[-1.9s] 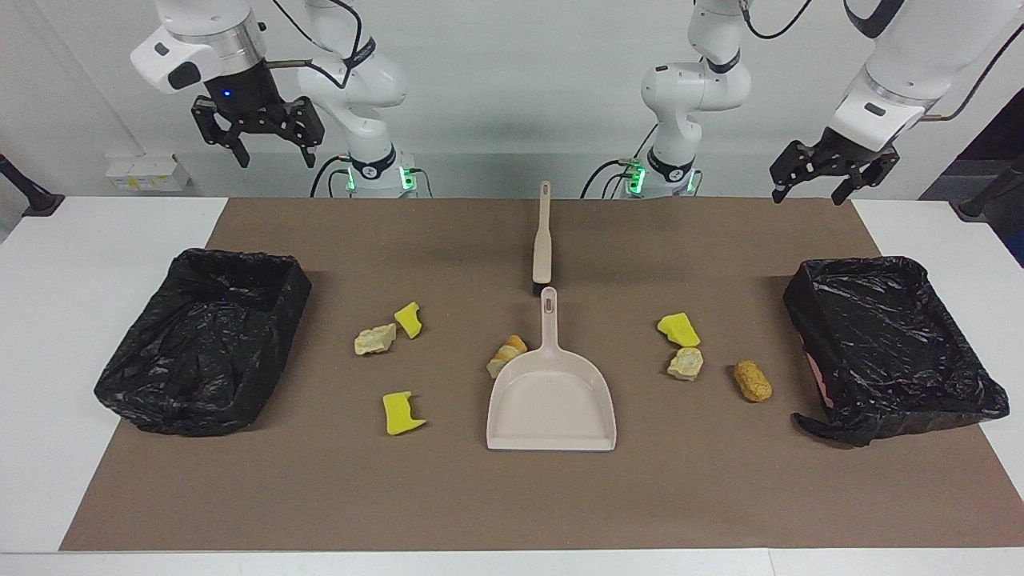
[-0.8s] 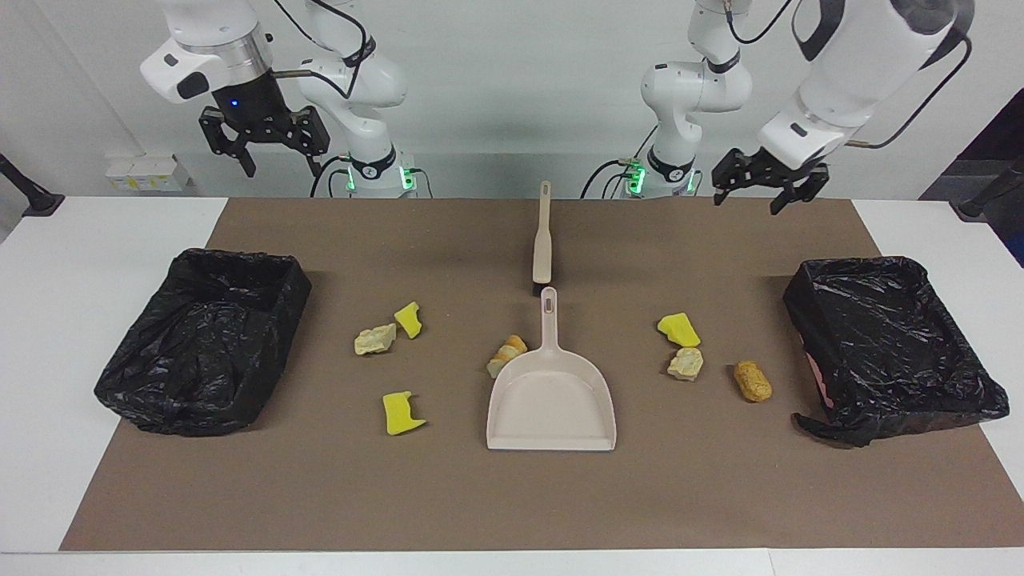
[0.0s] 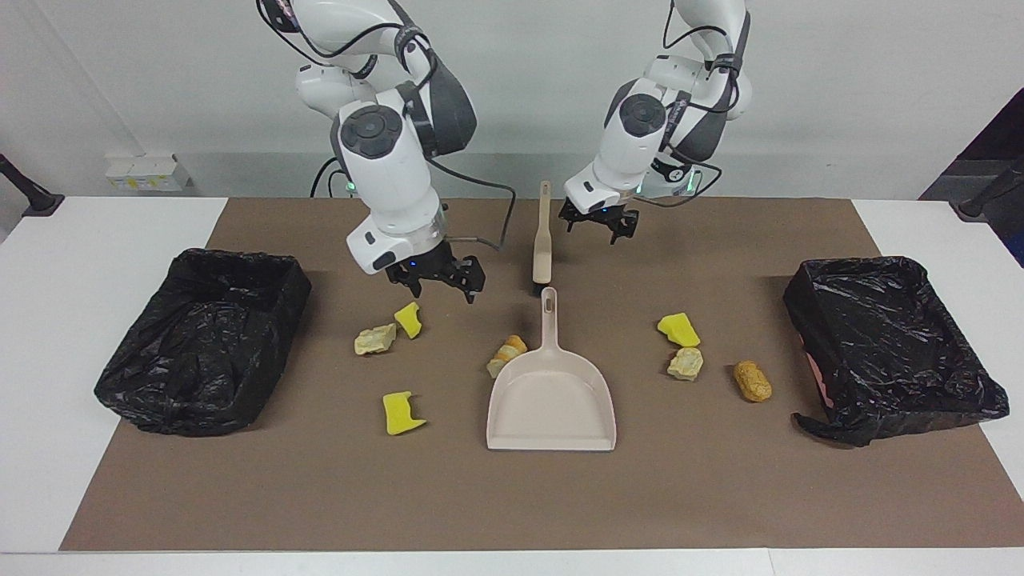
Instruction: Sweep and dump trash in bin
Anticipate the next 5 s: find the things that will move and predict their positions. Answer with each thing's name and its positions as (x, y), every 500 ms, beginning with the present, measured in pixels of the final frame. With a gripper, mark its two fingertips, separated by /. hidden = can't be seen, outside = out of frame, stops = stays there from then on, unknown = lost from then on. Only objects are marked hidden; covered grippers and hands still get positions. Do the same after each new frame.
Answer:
beige dustpan: (550, 394) (550, 394) (550, 394) (550, 394) (549, 393) (539, 392) (533, 394) (518, 382) (542, 335) (559, 312) (565, 313)
beige hand brush: (542, 243) (542, 243) (542, 243) hidden hidden hidden hidden (602, 268) (712, 327) (786, 350) (771, 366)
ridged tan bread piece: (507, 355) (507, 355) (507, 355) (507, 355) (504, 351) (484, 326) stops
robot's left gripper: (567, 230)/(606, 241) (521, 212)/(557, 219) (528, 215)/(546, 217) (534, 218)/(544, 219) (535, 219)/(546, 220) (541, 220)/(551, 221) (563, 222)/(574, 222) (613, 246)/(625, 244) (696, 288)/(709, 286) (770, 315)/(784, 314) (762, 340)/(776, 340)
robot's right gripper: (426, 297)/(475, 304) (486, 315)/(529, 329) (507, 315)/(550, 328) (521, 321)/(564, 332) (531, 320)/(560, 325) (534, 322)/(549, 323) (497, 318)/(513, 315) (465, 305)/(479, 297) (476, 288)/(486, 276) (494, 276)/(501, 263) (502, 283)/(508, 270)

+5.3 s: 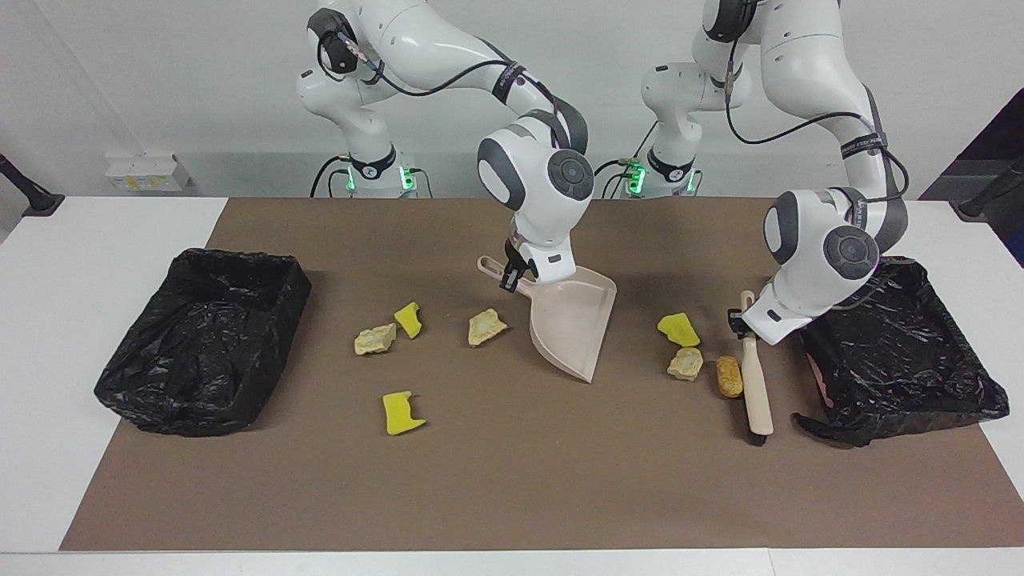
beige dustpan: (568, 315) (574, 318) (576, 318) (576, 318) (578, 318) (579, 318) (579, 317) (579, 321) (601, 339) (542, 355) (475, 371)
beige hand brush: (754, 374) (696, 356) (628, 324) (621, 310) (686, 304) (674, 299) (629, 293) (629, 291) (711, 300) (666, 290) (607, 277)
yellow sponge chunk: (678, 330) (670, 324) (670, 324) (670, 325) (670, 325) (631, 310) (577, 290) (577, 293) (601, 307) (553, 328) (497, 349)
pale crumpled lump: (685, 363) (650, 352) (584, 326) (561, 316) (562, 316) (563, 317) (563, 317) (565, 320) (579, 336) (524, 348) (460, 360)
golden brown nugget: (730, 376) (674, 359) (604, 337) (581, 330) (583, 330) (585, 329) (586, 328) (587, 333) (597, 353) (532, 370) (458, 387)
robot's left gripper: (742, 336)/(755, 337) (693, 318)/(705, 320) (622, 294)/(633, 296) (608, 273)/(620, 275) (676, 271)/(688, 269) (682, 270)/(693, 269) (630, 264)/(641, 266) (621, 260)/(632, 262) (696, 263)/(708, 263) (678, 265)/(690, 266) (585, 255)/(596, 255)
robot's right gripper: (505, 287)/(510, 274) (508, 290)/(514, 278) (513, 290)/(518, 278) (513, 290)/(518, 279) (515, 291)/(520, 279) (516, 290)/(521, 278) (517, 289)/(521, 278) (519, 289)/(525, 278) (530, 294)/(540, 283) (510, 307)/(525, 299) (460, 301)/(478, 297)

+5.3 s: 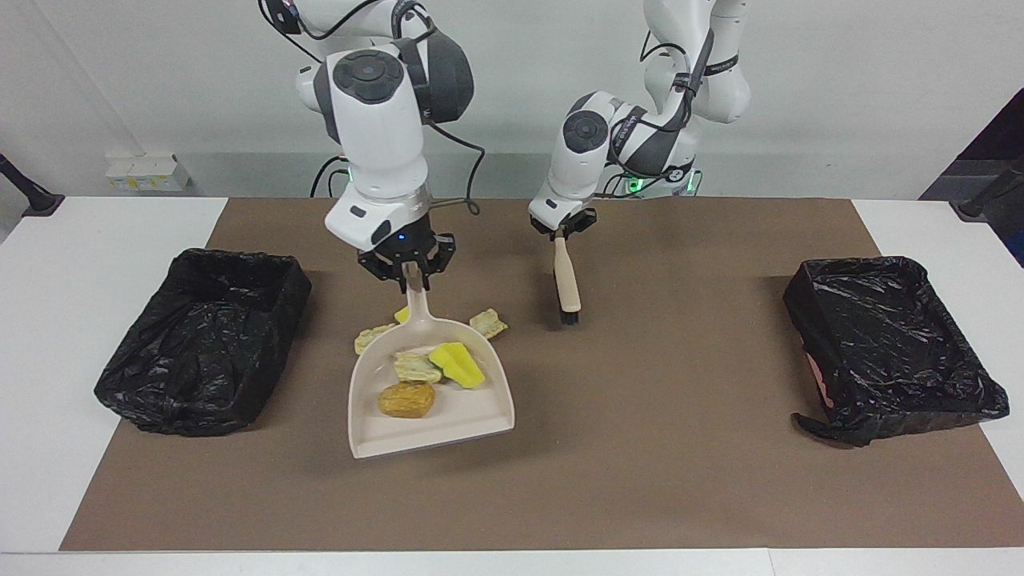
beige dustpan: (427, 382) (287, 351) (195, 336) (180, 328) (183, 318) (197, 308) (195, 298) (186, 299) (177, 301) (137, 284) (126, 280)
beige hand brush: (565, 269) (549, 260) (546, 256) (545, 254) (544, 249) (536, 243) stops
yellow sponge chunk: (458, 363) (327, 340) (238, 328) (223, 322) (224, 310) (233, 301) (232, 290) (231, 291) (233, 296) (229, 323) (229, 323)
pale crumpled lump: (416, 368) (284, 338) (193, 325) (179, 317) (183, 305) (193, 297) (190, 289) (207, 307) (249, 325) (248, 341) (248, 341)
golden brown nugget: (406, 398) (266, 370) (172, 357) (159, 347) (164, 334) (176, 325) (176, 318) (194, 340) (220, 364) stops
robot's left gripper: (552, 239)/(563, 238) (537, 231)/(547, 230) (534, 230)/(544, 229) (534, 230)/(545, 230) (532, 220)/(542, 219) (522, 219)/(556, 217) stops
robot's right gripper: (401, 289)/(421, 287) (286, 251)/(307, 251) (202, 240)/(223, 240) (185, 234)/(205, 235) (191, 225)/(211, 226) (202, 218)/(221, 219) (184, 210)/(205, 209) (135, 231)/(156, 225) (96, 239)/(113, 227) (67, 220)/(81, 206) (56, 213)/(71, 198)

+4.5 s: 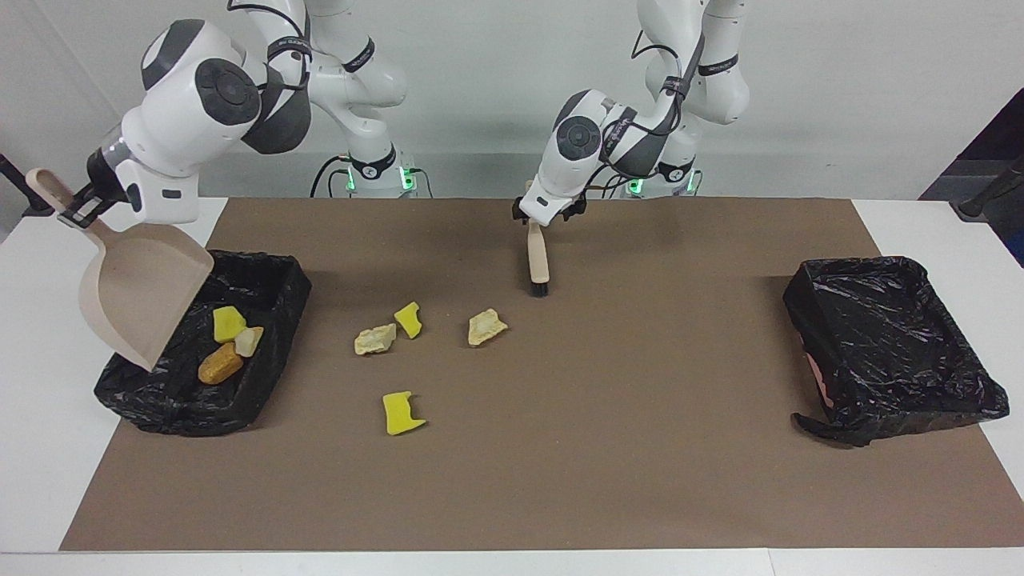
beige dustpan: (136, 283) (126, 280) (203, 295) (265, 301) (366, 323) (447, 378) (500, 408) (530, 419) stops
robot's left gripper: (525, 222)/(562, 219) (525, 222)/(562, 219) (525, 222)/(562, 219) (531, 228)/(569, 224) (554, 246)/(595, 240) (626, 279)/(669, 274) (655, 276)/(702, 279) (656, 277)/(703, 280) (652, 301)/(699, 306) (586, 331)/(633, 334) (543, 338)/(590, 342)
robot's right gripper: (66, 219)/(81, 205) (57, 213)/(72, 199) (118, 230)/(132, 217) (171, 247)/(186, 234) (298, 258)/(314, 247) (412, 302)/(430, 297) (499, 334)/(515, 333) (525, 346)/(550, 346) (495, 340)/(543, 340) (428, 298)/(479, 294) (422, 281)/(470, 278)

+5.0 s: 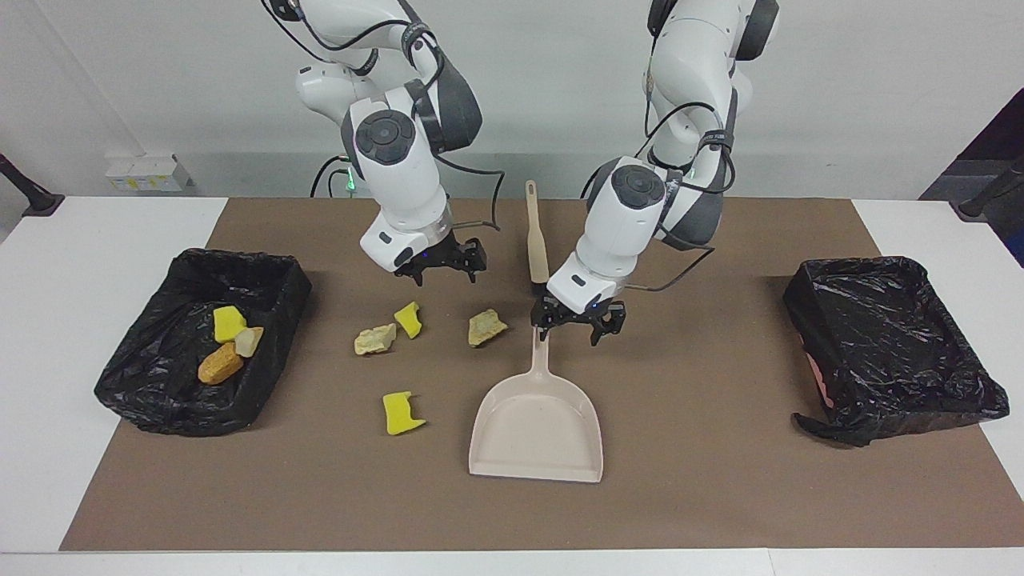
beige dustpan: (536, 421) (536, 421) (540, 421) (592, 423) (652, 425) (679, 408) (680, 392) (680, 393) (690, 392) stops
robot's left gripper: (545, 338)/(592, 342) (514, 349)/(557, 351) (532, 355)/(548, 355) (555, 352)/(571, 352) (638, 351)/(654, 350) (669, 339)/(684, 339) (663, 327)/(681, 328) (668, 321)/(684, 322) stops
robot's right gripper: (422, 282)/(470, 279) (420, 276)/(468, 273) (420, 276)/(467, 274) (420, 277)/(468, 274) (450, 269)/(496, 265) (478, 253)/(522, 252) (510, 236)/(552, 238) (516, 231)/(554, 235) (523, 216)/(558, 222) (526, 215)/(549, 219) (525, 213)/(547, 218)

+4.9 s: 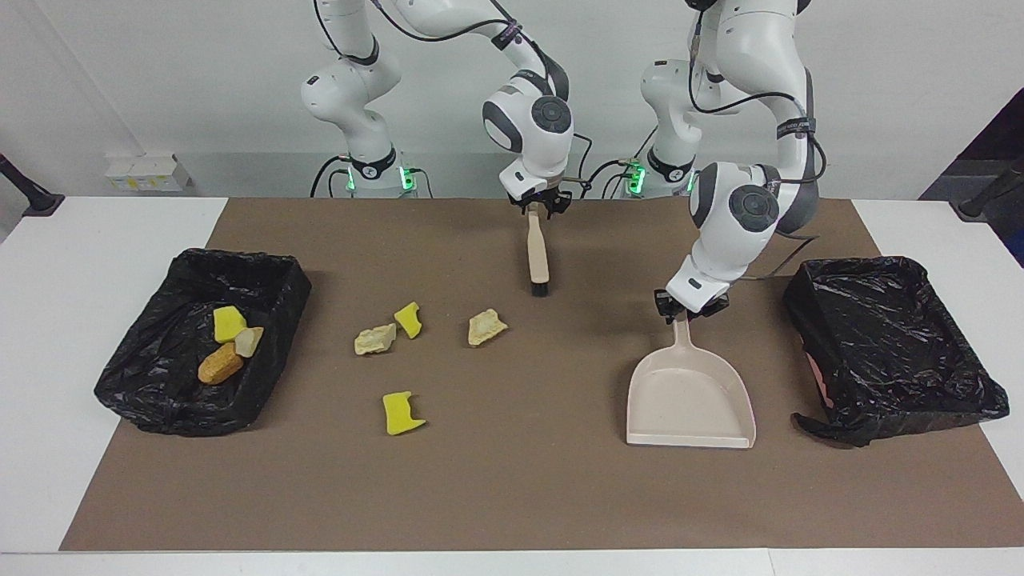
beige dustpan: (690, 392) (688, 393) (686, 406) (688, 414) (671, 396) (644, 365) (614, 333) (606, 324) (603, 319) (592, 309) (584, 307)
beige hand brush: (536, 243) (528, 243) (491, 251) (425, 277) (359, 308) (320, 322) (333, 313) (387, 294) (447, 278) (472, 277) (510, 279)
ridged tan bread piece: (486, 326) (486, 326) (486, 326) (486, 326) (486, 326) (486, 326) (486, 326) (486, 326) (499, 329) (518, 331) (560, 332)
pale oblong scrap: (374, 339) (374, 339) (374, 339) (374, 339) (374, 339) (374, 339) (379, 338) (412, 331) (470, 319) (495, 317) (538, 318)
small yellow sponge scrap: (408, 318) (408, 318) (408, 318) hidden hidden (408, 318) (411, 318) (432, 311) (469, 294) (491, 293) (533, 294)
robot's left gripper: (669, 321)/(684, 322) (670, 322)/(685, 322) (682, 323)/(698, 327) (715, 336)/(731, 344) (729, 332)/(744, 342) (710, 320)/(719, 334) (682, 298)/(688, 311) (675, 297)/(681, 310) (673, 294)/(677, 307) (659, 285)/(664, 297) (651, 288)/(655, 300)
robot's right gripper: (525, 213)/(548, 217) (530, 215)/(540, 217) (510, 209)/(521, 211) (435, 234)/(448, 237) (349, 282)/(361, 284) (317, 285)/(330, 286) (326, 276)/(339, 277) (389, 255)/(400, 256) (451, 240)/(462, 241) (472, 241)/(482, 241) (509, 246)/(520, 246)

